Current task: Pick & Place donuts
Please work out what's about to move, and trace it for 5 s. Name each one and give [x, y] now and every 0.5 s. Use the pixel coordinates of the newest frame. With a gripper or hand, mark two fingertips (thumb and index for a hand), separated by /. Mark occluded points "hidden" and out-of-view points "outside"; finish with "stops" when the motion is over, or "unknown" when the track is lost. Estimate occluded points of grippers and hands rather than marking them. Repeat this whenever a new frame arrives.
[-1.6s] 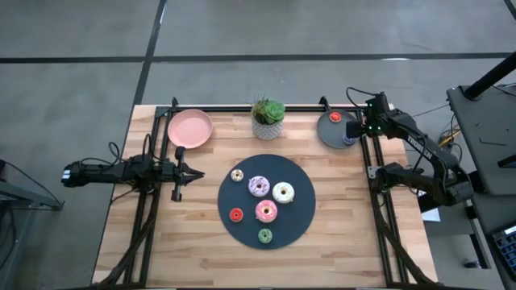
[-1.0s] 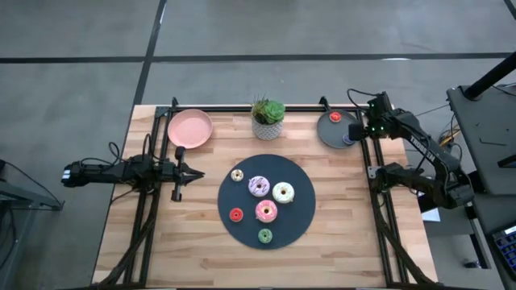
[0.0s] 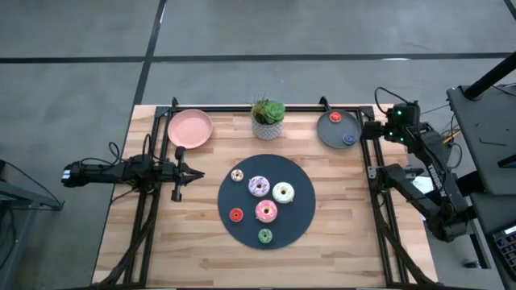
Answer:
robot's right gripper: [371, 127]/[381, 127] [381, 125]/[392, 124] [391, 125]/[402, 123] [393, 122]/[404, 118] [390, 126]/[400, 122] [392, 127]/[403, 122] [404, 121]/[416, 117] [418, 106]/[431, 104] [424, 101]/[437, 99] [409, 93]/[420, 89] [403, 90]/[413, 86]

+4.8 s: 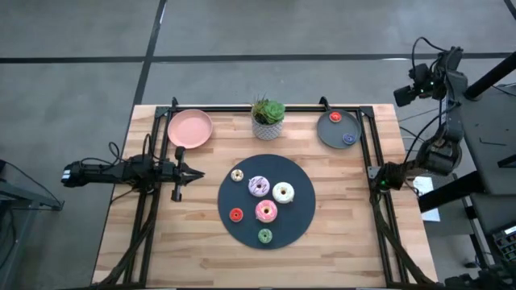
small chocolate donut: hidden hidden hidden [386, 84] [385, 83] [387, 73] [383, 69] [378, 66] [379, 63] [381, 62] [389, 60]
hand on the left: outside outside outside outside outside outside outside [342, 272]/[347, 264] [352, 267]/[359, 258] [376, 274]/[382, 268] [365, 276]/[370, 268]
hand on the right: outside outside outside [447, 282]/[451, 269] [445, 283]/[450, 268] [450, 267]/[460, 254] [449, 261]/[461, 242] [446, 257]/[460, 233] [447, 256]/[463, 233] [456, 262]/[468, 239] [468, 269]/[478, 252]
robot's right gripper: [404, 93]/[415, 89] [401, 85]/[410, 80] [389, 85]/[396, 81] [380, 86]/[385, 79] [380, 85]/[385, 78] [382, 75]/[388, 68] [377, 71]/[383, 64] [374, 69]/[379, 59] stops

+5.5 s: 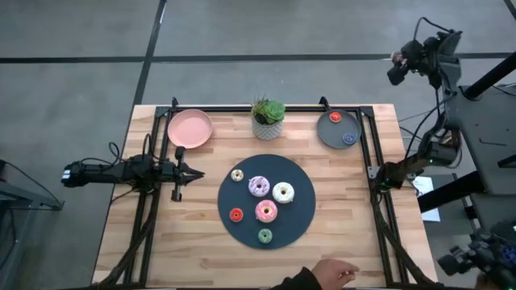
small chocolate donut: [397, 58] [420, 64] [438, 70] [433, 75] [429, 80] [412, 87] [393, 95] [378, 107] [363, 110] [348, 110] [335, 112]
hand on the left: [354, 277]/[359, 269] [353, 284]/[359, 279] [353, 288]/[359, 288] outside outside outside outside outside outside outside outside
robot's right gripper: [391, 61]/[400, 53] [416, 70]/[428, 65] [435, 70]/[449, 69] [437, 72]/[452, 73] [423, 78]/[436, 79] [408, 82]/[420, 81] [385, 99]/[393, 90] [374, 115]/[378, 102] [358, 117]/[360, 106] [345, 117]/[347, 109] [333, 117]/[336, 110]

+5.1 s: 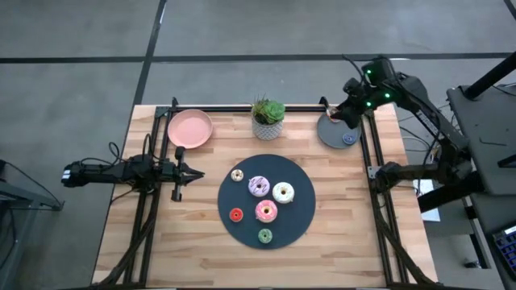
hand on the left: outside [406, 288]/[398, 279] [381, 288]/[386, 275] [376, 287]/[381, 269] [371, 286]/[377, 263] [367, 285]/[372, 257] [365, 285]/[370, 259] [364, 285]/[369, 259] [363, 284]/[368, 259] [357, 279]/[362, 255] [355, 276]/[360, 253]
robot's right gripper: [330, 117]/[333, 111] [324, 113]/[330, 108] [320, 115]/[326, 111] [318, 119]/[324, 114] [316, 120]/[322, 115] [321, 121]/[327, 117] [324, 120]/[332, 116] [324, 120]/[331, 116] stops

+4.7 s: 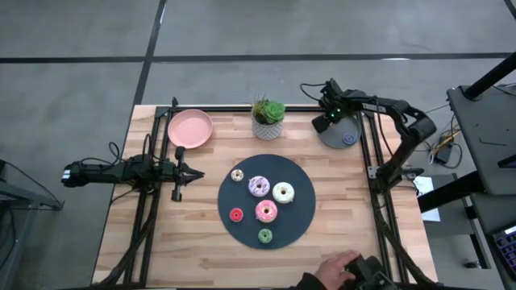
hand on the left: [355, 277]/[360, 254] [355, 275]/[360, 252] [356, 275]/[360, 251] [356, 275]/[361, 252] [357, 275]/[362, 252] [371, 288]/[383, 270] [381, 288]/[390, 285] outside outside outside outside
robot's right gripper: [321, 124]/[328, 120] [322, 123]/[329, 118] [321, 123]/[328, 118] [320, 123]/[327, 119] [319, 123]/[329, 117] [319, 117]/[329, 109] [319, 130]/[326, 120] [310, 156]/[313, 144] [298, 181]/[298, 169] [284, 191]/[284, 179] [279, 199]/[279, 186]

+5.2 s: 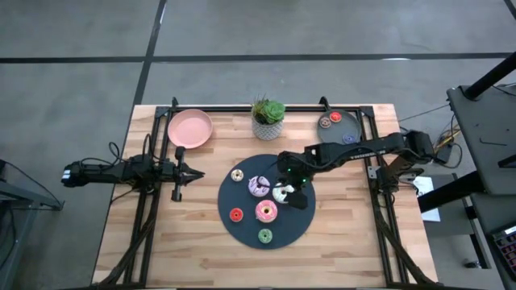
robot's right gripper: [284, 201]/[283, 187] [283, 196]/[285, 182] [284, 192]/[288, 176] [283, 191]/[288, 177] [283, 192]/[287, 178] stops

